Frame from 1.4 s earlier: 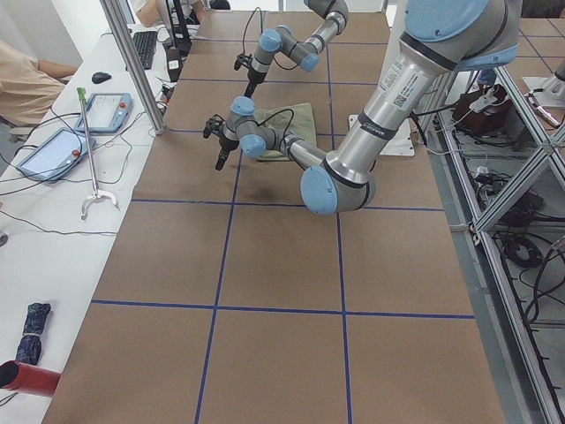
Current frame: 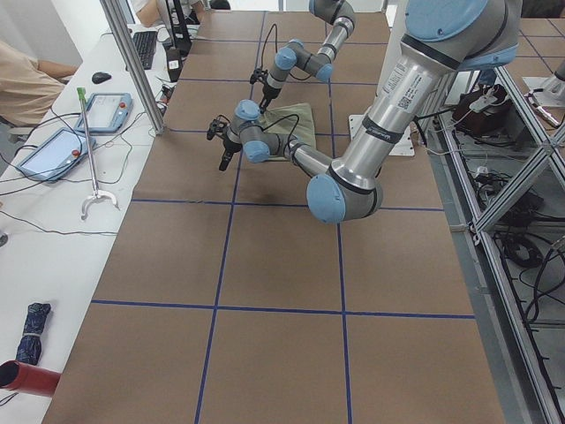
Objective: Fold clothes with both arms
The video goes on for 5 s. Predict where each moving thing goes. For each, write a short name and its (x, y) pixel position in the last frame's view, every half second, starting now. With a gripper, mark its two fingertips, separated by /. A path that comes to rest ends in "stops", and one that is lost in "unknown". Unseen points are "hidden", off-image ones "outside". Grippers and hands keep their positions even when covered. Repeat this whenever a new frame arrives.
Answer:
robot's left gripper: (222, 170)/(228, 154) (222, 171)/(229, 155) (225, 168)/(232, 152) (225, 171)/(236, 156) (206, 205)/(226, 191) (208, 259)/(230, 236) (231, 297)/(247, 269) (244, 305)/(257, 275) (241, 300)/(255, 271) stops
robot's right gripper: (262, 114)/(262, 114) (255, 110)/(255, 109) (248, 109)/(251, 101) (241, 85)/(243, 73) (245, 36)/(242, 25) (267, 13)/(266, 5) (282, 10)/(282, 2) stops

